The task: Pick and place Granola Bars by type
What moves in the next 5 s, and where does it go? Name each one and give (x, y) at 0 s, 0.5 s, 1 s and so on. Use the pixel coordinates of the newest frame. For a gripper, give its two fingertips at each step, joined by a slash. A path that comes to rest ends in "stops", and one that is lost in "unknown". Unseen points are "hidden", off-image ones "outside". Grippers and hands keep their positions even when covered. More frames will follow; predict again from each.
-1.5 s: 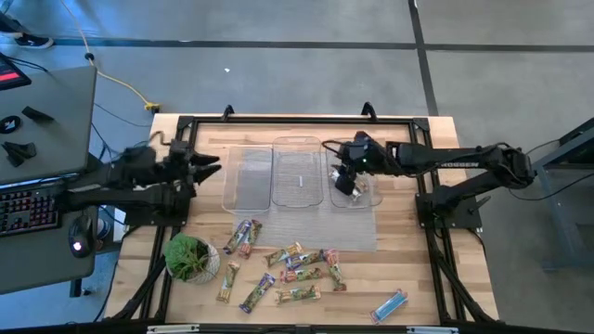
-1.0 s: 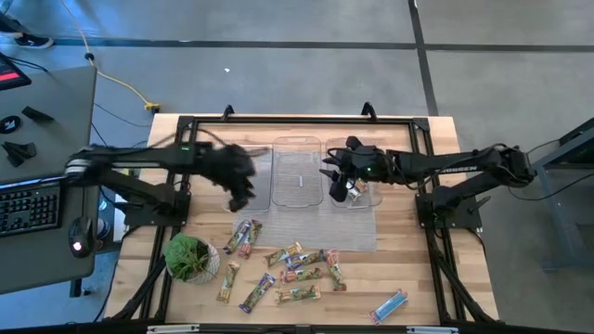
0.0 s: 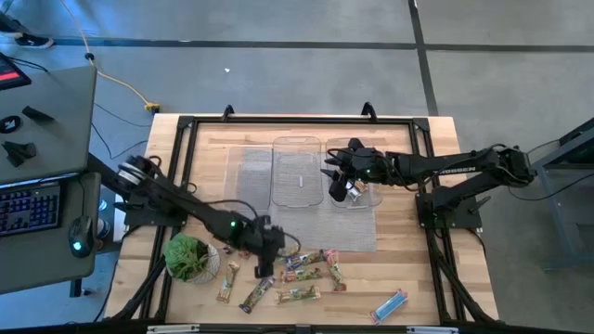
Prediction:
yellow granola bar: (283, 254) (284, 255) (286, 256) (287, 257) (295, 258) (301, 214) (309, 196) (315, 193) (318, 193) (319, 192) (328, 187)
robot's left gripper: (279, 247)/(280, 257) (278, 253)/(279, 262) (276, 257)/(277, 266) (276, 262)/(276, 266) (276, 252)/(276, 254) (286, 207)/(286, 209) (302, 193)/(302, 195) (309, 191)/(309, 193) (313, 191)/(313, 193) (313, 193)/(313, 197) (310, 183)/(311, 195)
robot's right gripper: (322, 170)/(325, 163) (322, 171)/(325, 164) (323, 172)/(327, 165) (323, 172)/(326, 164) (323, 179)/(325, 172) (319, 196)/(319, 188) (320, 193)/(320, 185) (320, 196)/(320, 188) (320, 194)/(320, 192) (320, 195)/(320, 193) (330, 186)/(330, 185)

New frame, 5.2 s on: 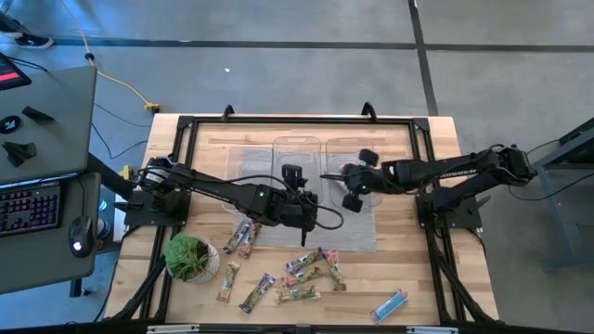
robot's left gripper: (307, 179)/(307, 191) (304, 180)/(305, 191) (293, 175)/(297, 187) (262, 184)/(266, 198) (248, 226)/(254, 237) (245, 236)/(254, 243) (249, 237)/(258, 244) (246, 235)/(254, 240) (259, 242)/(260, 242) (289, 196)/(290, 197) (296, 166)/(297, 167)
robot's right gripper: (344, 178)/(345, 177) (361, 176)/(362, 175) (351, 181)/(353, 178) (348, 180)/(351, 173) (326, 185)/(328, 176) (322, 191)/(323, 182) (322, 189)/(324, 180) (322, 189)/(324, 180) (325, 195)/(328, 187) stops

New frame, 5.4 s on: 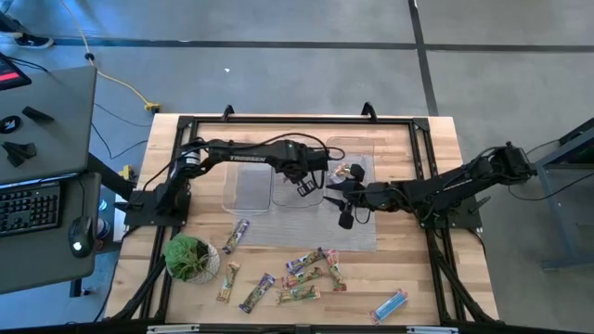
robot's left gripper: (296, 171)/(297, 172) (296, 168)/(297, 169) (308, 172)/(309, 173) (306, 169)/(307, 170) (299, 177)/(300, 179) (294, 173)/(296, 177) (296, 171)/(299, 178) (291, 181)/(292, 187) (278, 175)/(281, 182) (258, 222)/(259, 230) (251, 254)/(254, 261)

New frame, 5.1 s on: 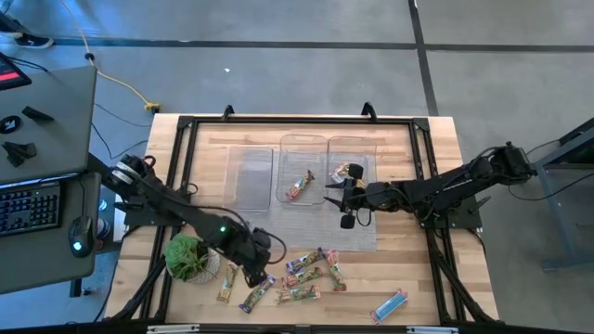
blue granola bar: (257, 293) (256, 294) (257, 289) (259, 269) (257, 255) (253, 259) (249, 263) (244, 267) (241, 269) stops
robot's left gripper: (256, 262)/(259, 269) (262, 284)/(265, 291) (262, 281)/(266, 287) (254, 254)/(258, 260) (260, 243)/(265, 248) (250, 255)/(254, 261) (245, 256)/(248, 262) (245, 255)/(250, 266) (249, 257)/(256, 270) (240, 255)/(248, 268) (232, 262)/(243, 273)

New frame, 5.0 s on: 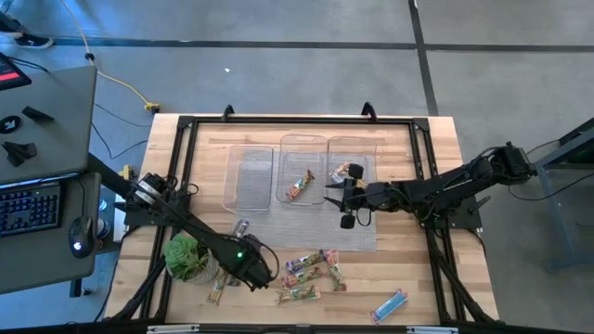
blue granola bar: (239, 268) (241, 275) (239, 276) (240, 271) (241, 267) hidden hidden hidden hidden hidden (248, 185)
robot's left gripper: (232, 262)/(243, 273) (236, 265)/(246, 276) (239, 264)/(248, 274) (244, 255)/(251, 263) (250, 248)/(257, 256) (240, 263)/(247, 271) (240, 261)/(249, 272) (243, 264)/(251, 273) (249, 269)/(253, 273) (253, 219)/(257, 223) (245, 180)/(249, 184)

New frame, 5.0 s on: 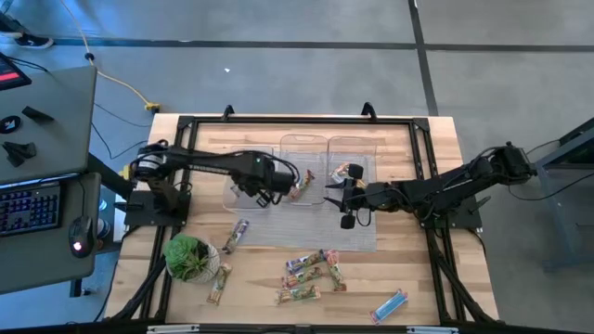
robot's left gripper: (245, 180)/(249, 184) (249, 180)/(255, 186) (243, 169)/(250, 176) (243, 216)/(252, 223) (237, 238)/(245, 244) (231, 237)/(239, 244) (232, 237)/(239, 243) (233, 238)/(241, 244) (236, 240)/(241, 245) (236, 238)/(241, 242) (239, 204)/(245, 209)

